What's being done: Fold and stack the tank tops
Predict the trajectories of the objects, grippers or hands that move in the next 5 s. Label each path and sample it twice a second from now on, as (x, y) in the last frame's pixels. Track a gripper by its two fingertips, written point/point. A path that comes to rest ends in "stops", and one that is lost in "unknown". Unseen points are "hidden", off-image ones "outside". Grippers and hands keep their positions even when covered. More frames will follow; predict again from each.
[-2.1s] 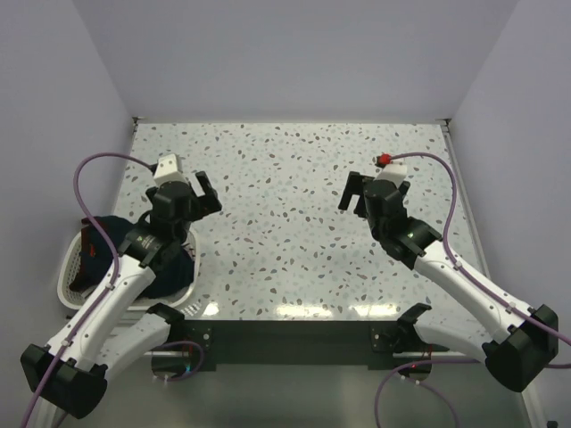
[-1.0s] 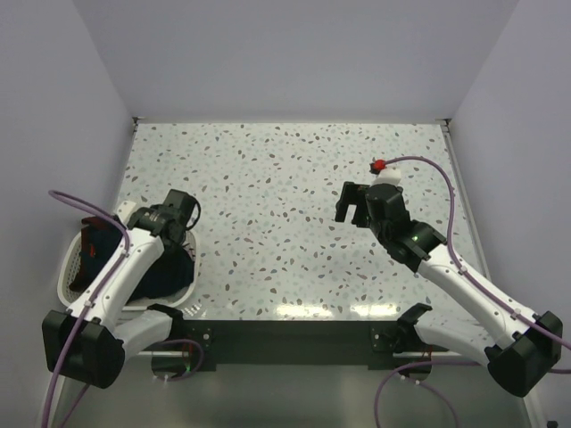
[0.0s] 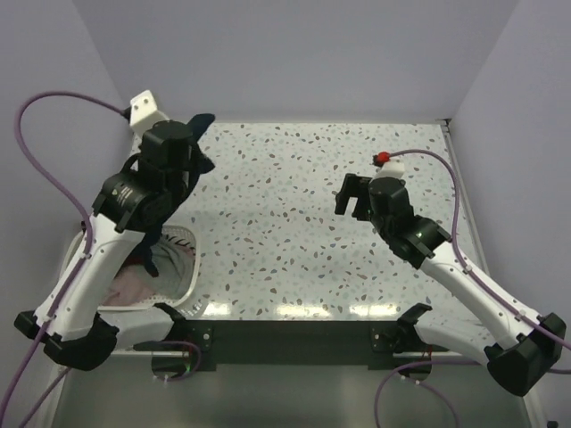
navy tank top with red trim: (162, 194) (249, 205) (287, 221) (284, 219) (278, 196) (277, 193) (277, 193) (286, 188) (300, 179) (300, 185) (297, 208)
robot's left gripper: (187, 146)/(187, 146) (292, 158)/(293, 158) (265, 227)/(284, 226) (241, 229)/(245, 226) (250, 177)/(250, 176) (248, 154)/(265, 150) (257, 190)/(274, 189) (249, 193)/(266, 191) (242, 192)/(260, 189) (227, 198)/(242, 192) (228, 227)/(240, 222)
robot's right gripper: (337, 196)/(369, 198) (353, 182)/(387, 188) (346, 206)/(379, 210) (327, 212)/(355, 217) (315, 201)/(341, 208) (323, 195)/(347, 204) (321, 188)/(330, 193) (325, 179)/(325, 179) (354, 123)/(354, 123) (297, 232)/(297, 232) (300, 299)/(300, 299)

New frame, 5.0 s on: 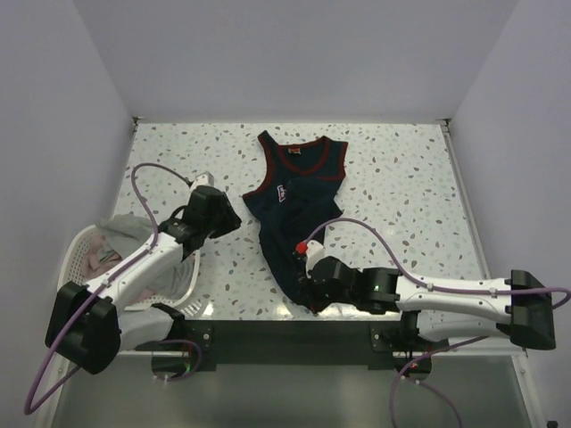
navy tank top with red trim: (297, 208) (299, 209) (296, 213) (290, 219) (269, 206) (262, 204) (266, 207) (274, 213) (280, 215) stops
robot's left gripper: (227, 225)/(240, 220) (237, 233)/(253, 226) (236, 223)/(254, 214) (251, 191)/(252, 190) (219, 157)/(220, 156) (217, 168)/(232, 160) (231, 214)/(244, 208) (228, 237)/(241, 232) (217, 278)/(231, 271) (212, 293)/(226, 285) (214, 291)/(225, 286)
robot's right gripper: (298, 300)/(298, 300) (331, 303)/(331, 303) (235, 292)/(240, 288) (294, 224)/(317, 221) (339, 211)/(362, 217) (328, 220)/(346, 226) (337, 228)/(337, 228) (397, 219)/(397, 219) (388, 222)/(388, 222) (371, 225)/(374, 226) (369, 228)/(374, 230)

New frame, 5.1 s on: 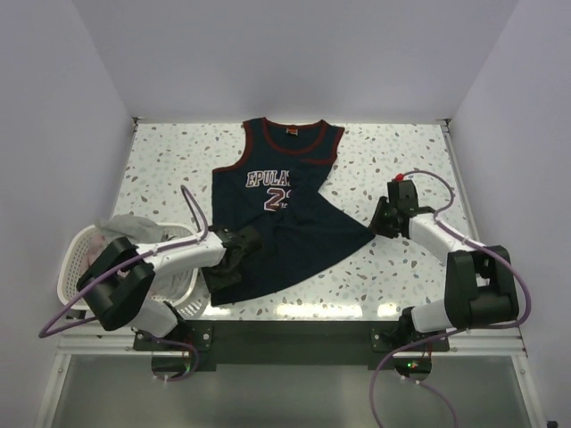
navy tank top with red trim: (280, 215) (282, 211) (285, 207) (284, 208) (282, 212) (282, 212) (284, 212) (289, 211) (294, 210) stops
robot's left gripper: (214, 290)/(226, 286) (213, 276)/(224, 273) (228, 263)/(239, 260) (221, 267)/(244, 260) (215, 270)/(240, 262) (216, 273)/(241, 265) (216, 275)/(241, 267) (223, 283)/(241, 277) (243, 301)/(262, 297) (252, 305)/(266, 300) (248, 303)/(259, 298)
robot's right gripper: (369, 228)/(375, 231) (365, 228)/(371, 230) (385, 217)/(385, 217) (378, 219)/(384, 221) (370, 230)/(382, 234) (366, 232)/(378, 236) (369, 232)/(369, 232) (389, 203)/(389, 203) stops

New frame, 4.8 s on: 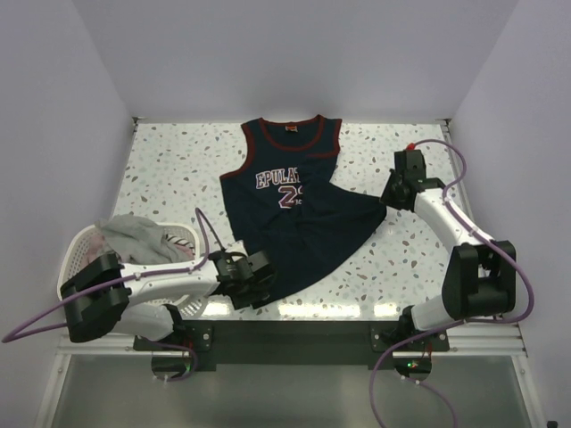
navy tank top with red trim: (294, 210) (294, 210) (303, 199) (312, 189) (321, 179) (296, 193) (297, 104) (302, 93) (305, 175) (314, 198) (319, 203)
robot's left gripper: (248, 303)/(262, 298) (249, 303)/(255, 301) (250, 271)/(250, 271) (169, 109)/(169, 109) (117, 76)/(117, 76) (203, 28)/(203, 28) outside (192, 64)/(192, 64) (230, 196)/(230, 196) (231, 255)/(231, 255) (232, 264)/(232, 264)
robot's right gripper: (386, 202)/(386, 202) (386, 203)/(386, 203) (377, 197)/(377, 197) (444, 87)/(444, 87) (545, 79)/(545, 79) (399, 62)/(399, 62) (399, 7)/(399, 7) (403, 76)/(403, 76) (393, 201)/(393, 201) (409, 248)/(409, 248) (425, 261)/(425, 261)

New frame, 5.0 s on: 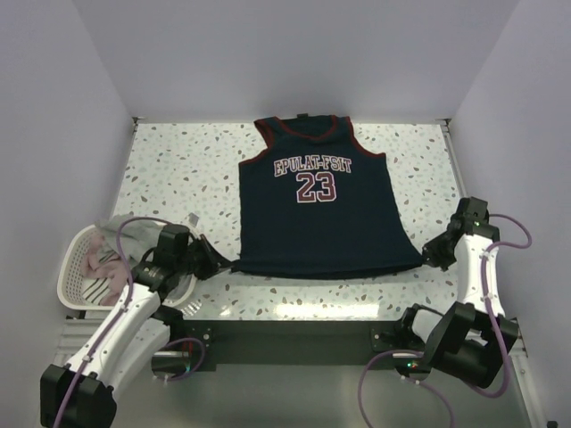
robot's left gripper: (232, 265)/(232, 265) (230, 262)/(239, 257) (235, 195)/(245, 189) (232, 170)/(240, 167) (226, 159)/(235, 156) (227, 158)/(236, 154) (228, 158)/(236, 155) (229, 161)/(237, 158) (233, 185)/(242, 181) (235, 184)/(242, 181) (237, 182)/(243, 179)
robot's right gripper: (425, 261)/(425, 261) (423, 241)/(435, 257) (341, 238)/(358, 242) (255, 259)/(265, 257) (231, 287)/(236, 285) (238, 288)/(244, 285) (232, 292)/(240, 288) (238, 292)/(240, 290) (256, 298)/(256, 298) stops

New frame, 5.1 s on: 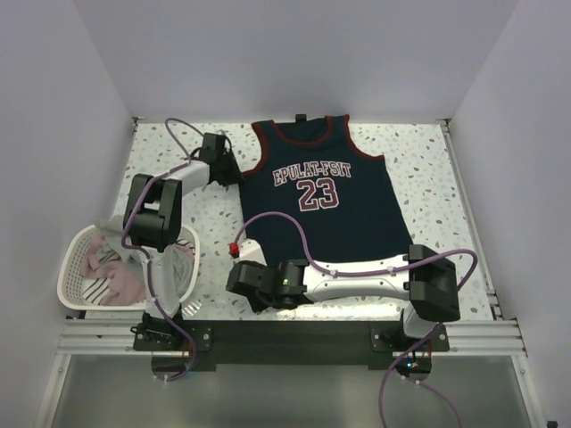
navy tank top with red trim: (324, 212) (313, 214) (301, 216) (307, 215) (311, 215) (313, 215) (314, 215) (313, 215) (304, 217) (293, 217) (286, 217)
robot's left gripper: (239, 181)/(244, 179) (236, 180)/(236, 180) (215, 176)/(215, 176) (244, 158)/(244, 158) (267, 164)/(267, 164) (279, 165)/(279, 165) (276, 168)/(289, 165) (268, 170)/(269, 170) (255, 177)/(255, 177) (228, 164)/(238, 161) (258, 161)/(270, 159)
robot's right gripper: (254, 299)/(254, 299) (252, 303)/(252, 303) (225, 307)/(225, 307) (260, 294)/(260, 294) (285, 295)/(285, 295) (295, 296)/(295, 296) (298, 297)/(312, 295) (276, 283)/(281, 281) (247, 298)/(250, 296) (214, 296)/(224, 290) (313, 179)/(326, 182)

